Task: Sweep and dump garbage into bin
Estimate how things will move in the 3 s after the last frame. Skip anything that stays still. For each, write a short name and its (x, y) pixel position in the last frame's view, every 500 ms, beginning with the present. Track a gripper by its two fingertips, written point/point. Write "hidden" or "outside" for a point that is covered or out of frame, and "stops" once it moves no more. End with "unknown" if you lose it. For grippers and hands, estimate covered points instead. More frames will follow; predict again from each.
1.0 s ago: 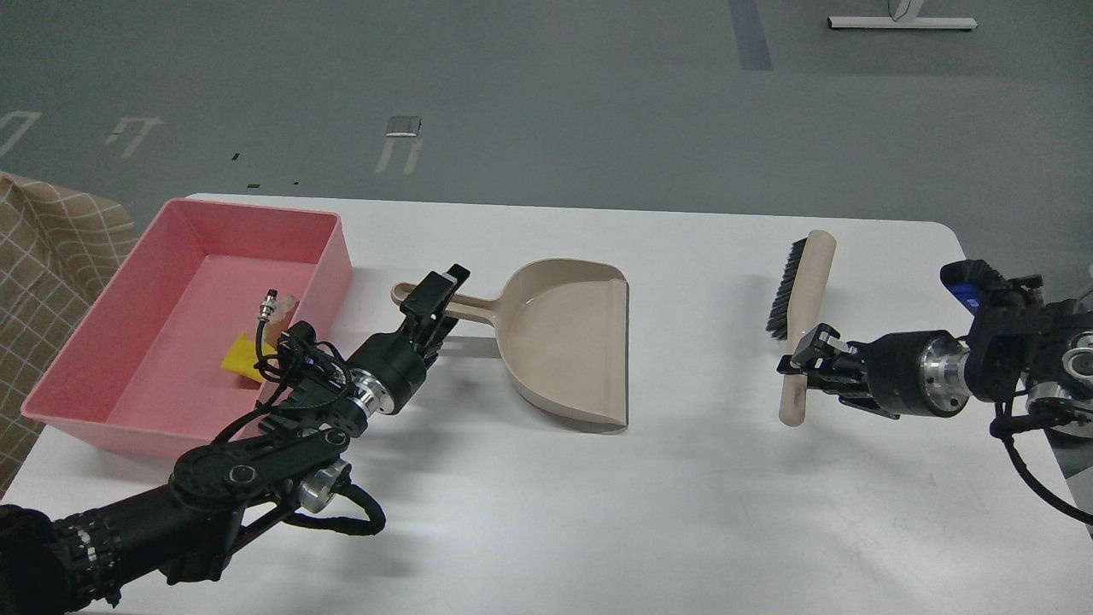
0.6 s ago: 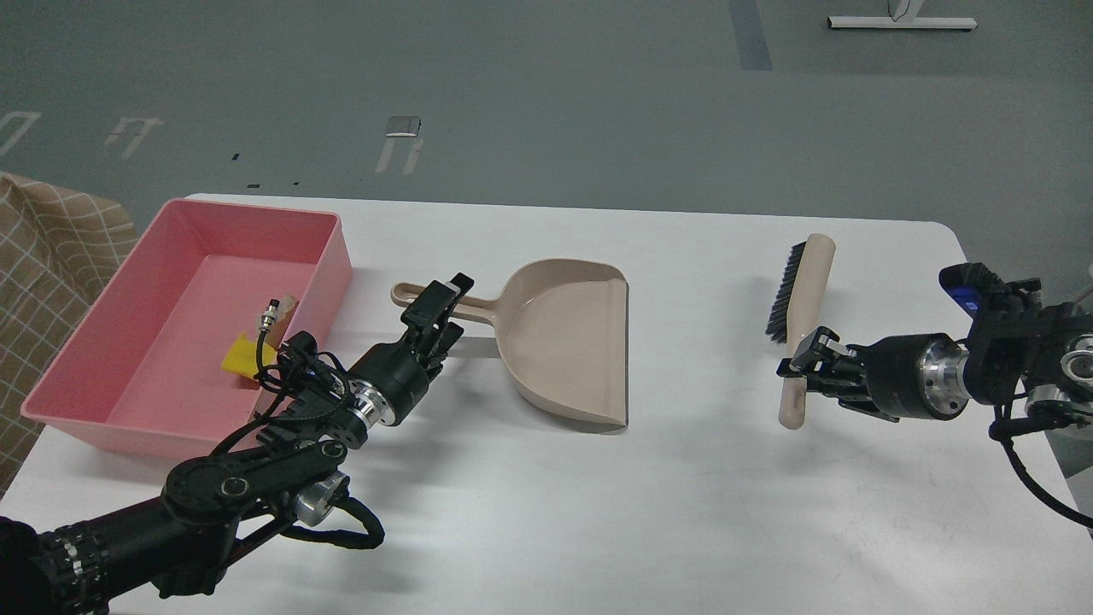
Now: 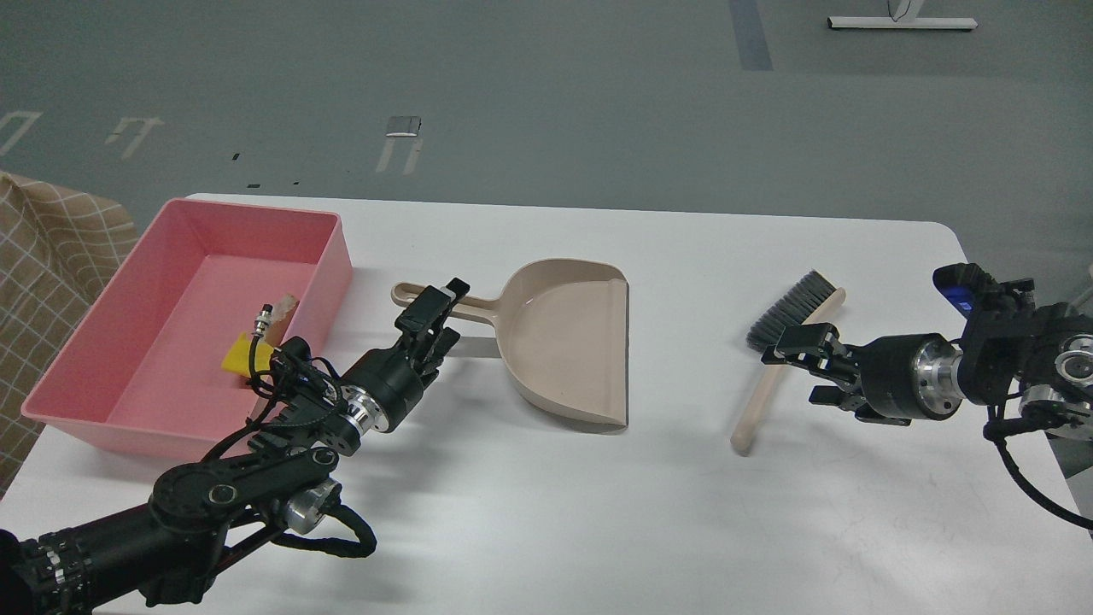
robot's left gripper: (459, 279)/(452, 324) (443, 289)/(438, 334) (431, 263)/(430, 311) (437, 151)/(442, 204) (445, 3)/(453, 70) outside outside
robot's right gripper: (766, 351)/(812, 392) (760, 337)/(808, 381) (737, 284)/(781, 333) (773, 114)/(791, 189) outside outside outside/(826, 0)

